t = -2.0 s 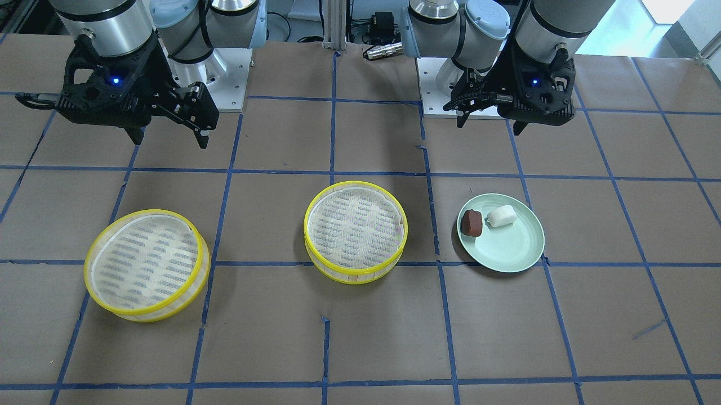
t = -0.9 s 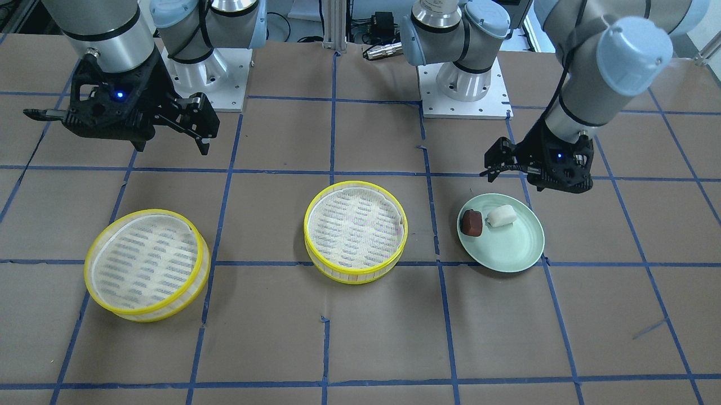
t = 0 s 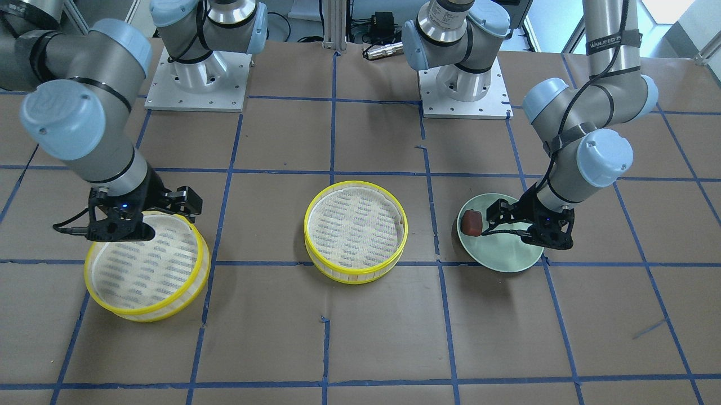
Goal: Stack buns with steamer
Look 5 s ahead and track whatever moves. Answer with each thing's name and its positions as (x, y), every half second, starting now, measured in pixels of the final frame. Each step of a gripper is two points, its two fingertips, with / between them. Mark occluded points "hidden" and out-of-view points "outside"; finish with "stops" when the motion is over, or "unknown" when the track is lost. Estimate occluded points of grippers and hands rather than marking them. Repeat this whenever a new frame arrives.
yellow-rimmed steamer tray: (148, 264) (148, 264) (148, 264) (147, 258) (145, 248) (196, 241) (273, 236) (337, 230) (355, 224) stops
robot's left gripper: (520, 227)/(488, 221) (516, 219)/(510, 219) (524, 219)/(521, 219) (449, 213)/(446, 214) (371, 227)/(357, 230) (382, 226)/(344, 234) (470, 227)/(427, 229) (505, 217)/(467, 216) (510, 222)/(475, 223) (508, 225)/(473, 226) (499, 226)/(467, 226)
robot's right gripper: (161, 226)/(113, 227) (110, 252)/(67, 251) (110, 262)/(86, 262) (101, 264)/(97, 264) (85, 252)/(81, 252) (129, 238)/(125, 238) (210, 232)/(206, 232) (288, 224)/(284, 224) (304, 223)/(301, 223) stops

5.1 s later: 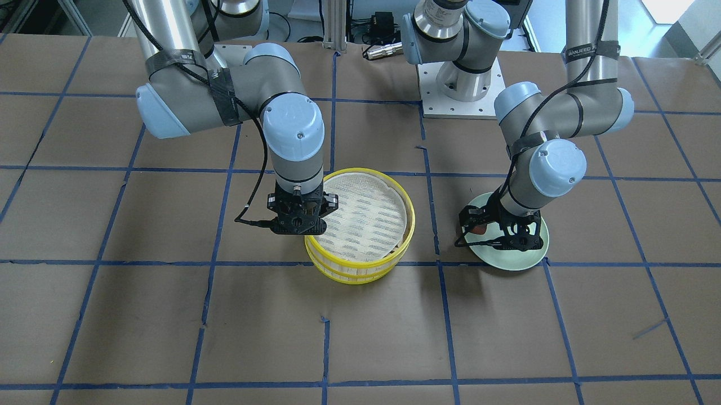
brown bun: (479, 224) (479, 224) (479, 224) hidden hidden hidden (400, 205) (378, 210) (335, 219) (328, 221) (326, 221)
robot's left gripper: (498, 226)/(467, 226) (496, 225)/(477, 225) (484, 226)/(480, 227) (477, 228)/(475, 228) (469, 230)/(467, 230) (470, 231)/(468, 231) (459, 217)/(456, 217) (375, 203)/(372, 203) (377, 206)/(346, 207) (463, 207)/(413, 199) (516, 143)/(462, 135)
robot's right gripper: (307, 219)/(304, 219) (306, 217)/(302, 217) (312, 215)/(302, 215) (280, 204)/(233, 199) (204, 161)/(150, 151) (199, 146)/(142, 138) stops

